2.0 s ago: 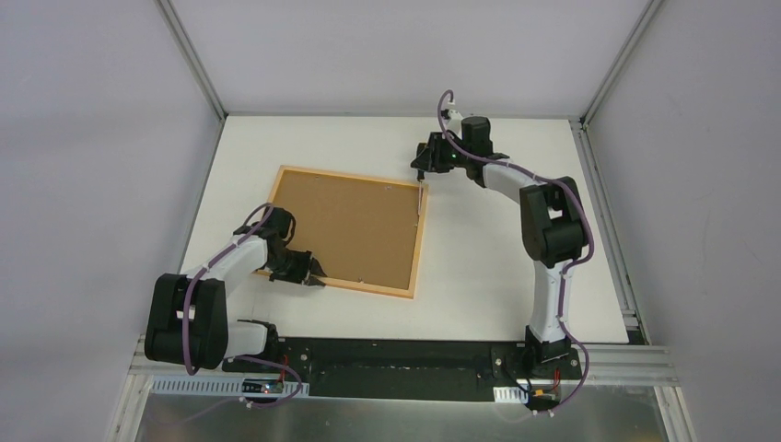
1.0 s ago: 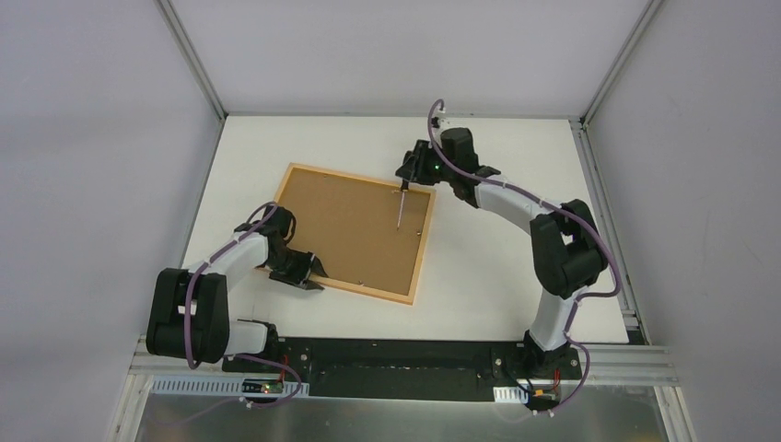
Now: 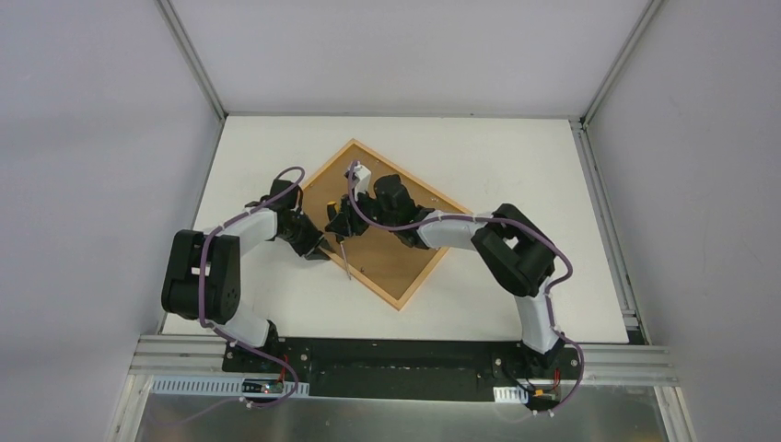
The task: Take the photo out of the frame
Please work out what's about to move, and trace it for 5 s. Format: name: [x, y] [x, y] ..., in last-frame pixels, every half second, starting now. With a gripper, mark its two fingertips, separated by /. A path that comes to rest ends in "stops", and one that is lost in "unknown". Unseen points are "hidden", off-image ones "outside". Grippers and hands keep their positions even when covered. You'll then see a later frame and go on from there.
black and yellow screwdriver: [340, 241] [344, 229] [349, 224] [350, 233] [352, 238] [352, 245] [356, 250] [352, 237] [339, 220] [342, 242] [345, 247]
robot's right gripper: [326, 227]/[331, 223] [335, 214]/[339, 211] [332, 214]/[335, 210] [333, 224]/[335, 220] [339, 235]/[342, 229] [344, 244]/[344, 237] [350, 254]/[349, 246] [348, 234]/[352, 231] [332, 213]/[336, 209] [333, 238]/[336, 233] [334, 242]/[337, 236]

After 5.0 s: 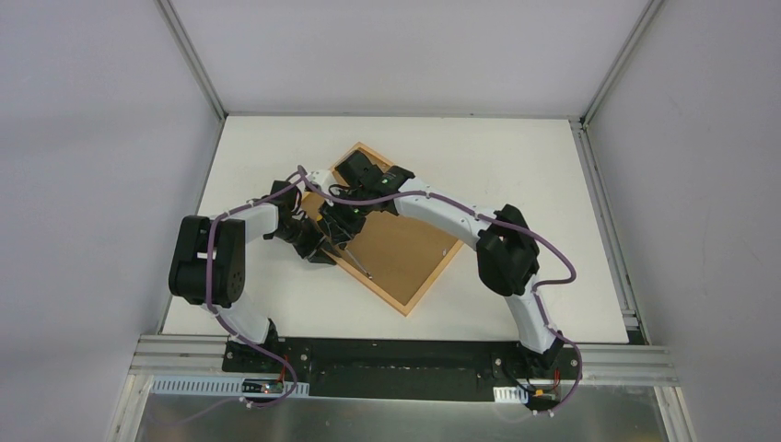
wooden picture frame: [382, 226] [383, 226] [383, 226] [383, 228] [390, 224] [390, 223] [390, 223] [390, 223] [392, 223] [397, 210] [408, 214]
black and yellow screwdriver: [345, 247] [359, 256] [365, 249] [442, 229] [466, 266] [462, 272] [456, 273] [451, 272] [451, 273] [460, 280] [462, 267]
robot's left gripper: [335, 260]/[338, 256] [336, 260]/[339, 256] [336, 260]/[339, 257] [337, 264]/[339, 259] [363, 273]/[379, 248] [311, 232]/[346, 224] [293, 200]/[321, 195] [313, 186]/[325, 183] [321, 193]/[336, 190] [328, 215]/[330, 214] [350, 264]/[351, 262]
robot's right gripper: [334, 242]/[337, 236] [345, 251]/[348, 247] [354, 243]/[359, 239] [437, 212]/[445, 212] [466, 246]/[473, 247] [460, 261]/[467, 263] [453, 263]/[460, 265] [447, 253]/[454, 255] [449, 254]/[456, 255] [463, 265]/[470, 268] [460, 254]/[466, 257]

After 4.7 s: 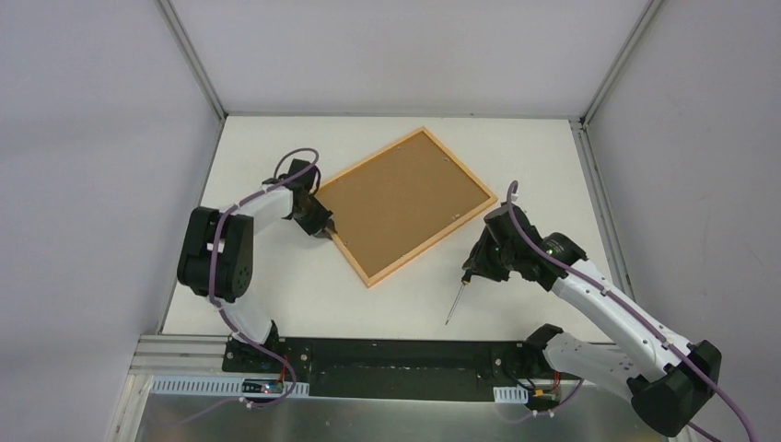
wooden picture frame: [399, 204] [416, 223] [417, 225] [423, 226] [425, 227] [424, 227] [419, 225] stops
black and yellow screwdriver: [465, 283] [459, 252] [465, 227] [463, 235] [467, 237] [465, 248] [466, 243] [472, 228] [470, 226] [468, 225] [462, 234]
robot's left gripper: [332, 237]/[333, 235] [362, 276]/[364, 274] [347, 287]/[365, 264] [364, 277]/[369, 271] stops
robot's right gripper: [467, 266]/[473, 269] [461, 238]/[467, 242] [463, 215]/[469, 217] [458, 214]/[464, 216] [464, 223]/[470, 225] [468, 223]/[474, 226] [469, 231]/[474, 235] [472, 220]/[477, 223] [469, 221]/[474, 223] [467, 211]/[472, 214] [459, 226]/[464, 229]

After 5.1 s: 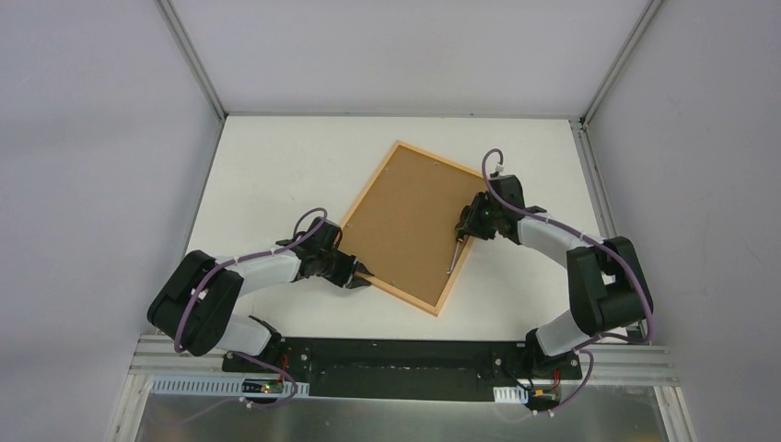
black and yellow screwdriver: [460, 238] [460, 237] [439, 251] [421, 263] [412, 266] [399, 290] [396, 308] [404, 300] [428, 282] [458, 261] [443, 273]
robot's left gripper: [365, 281]/[367, 276] [357, 294]/[369, 273] [371, 252]/[396, 239] [406, 274]/[427, 274] [414, 280]/[415, 280] [396, 307]/[396, 307] [391, 325]/[391, 325] [387, 330]/[387, 330] [351, 255]/[371, 253] [325, 267]/[343, 244] [337, 272]/[349, 251]
robot's right gripper: [457, 227]/[463, 230] [458, 220]/[464, 223] [438, 241]/[444, 244] [419, 248]/[424, 252] [413, 242]/[433, 254] [431, 262]/[455, 254] [418, 299]/[424, 289] [419, 310]/[420, 304] [448, 284]/[454, 278] [469, 274]/[478, 269] [449, 275]/[457, 272]

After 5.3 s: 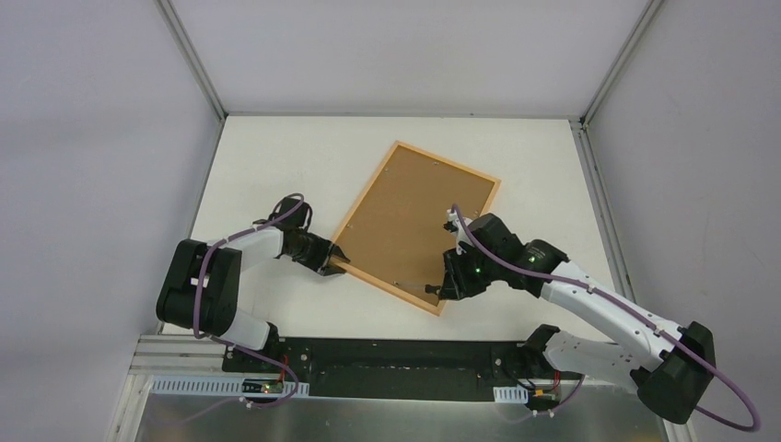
wooden picture frame: [415, 223] [415, 222] [412, 220] [409, 216] [409, 218] [409, 220] [408, 220] [404, 221] [412, 237] [414, 243] [414, 243]
black and yellow screwdriver: [430, 289] [428, 291] [421, 289] [419, 287] [414, 292] [409, 297] [404, 288] [393, 268] [420, 249] [456, 246] [471, 259]
robot's left gripper: [341, 270]/[345, 262] [339, 267]/[342, 262] [334, 263]/[337, 258] [331, 259]/[333, 254] [327, 256]/[331, 251] [326, 256]/[330, 251] [326, 256]/[329, 251] [326, 262]/[329, 257] [349, 302]/[351, 296] [353, 262]/[381, 249] [345, 224]/[373, 228]
robot's right gripper: [442, 296]/[449, 293] [443, 299]/[451, 297] [432, 300]/[440, 298] [430, 302]/[437, 300] [430, 313]/[437, 311] [418, 313]/[425, 310] [419, 311]/[426, 308] [403, 285]/[410, 283] [424, 267]/[432, 267] [461, 267]/[470, 268] [474, 278]/[483, 280]

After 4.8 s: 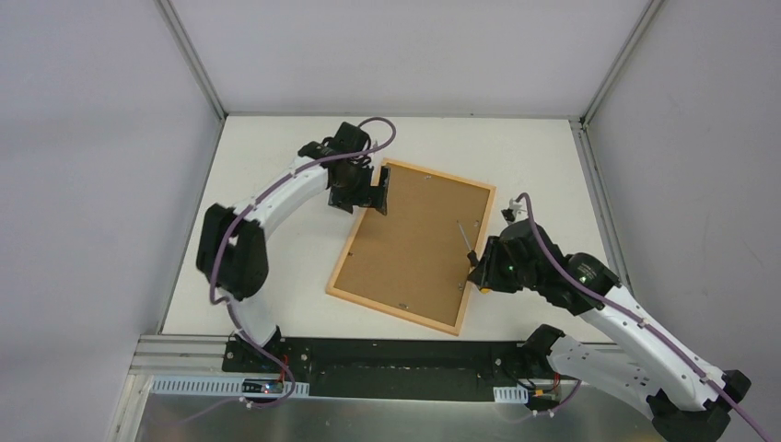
black and yellow screwdriver: [471, 255] [471, 268] [413, 283] [391, 300] [399, 311] [402, 315] [402, 296] [406, 265] [436, 252] [474, 245] [513, 204]
robot's left gripper: [353, 210]/[385, 212] [357, 230]/[362, 231] [350, 253]/[352, 252] [355, 259]/[357, 258] [359, 259]/[360, 257] [360, 259]/[362, 257] [360, 261]/[362, 259] [359, 261]/[362, 257] [322, 263]/[349, 246] [323, 271]/[349, 254] [331, 274]/[358, 256]
robot's right gripper: [472, 277]/[482, 278] [475, 290]/[483, 291] [421, 301]/[430, 302] [394, 321]/[403, 320] [404, 334]/[412, 333] [408, 338]/[416, 337] [395, 321]/[404, 320] [395, 298]/[404, 297] [436, 290]/[445, 291] [469, 266]/[479, 268] [538, 224]/[547, 227]

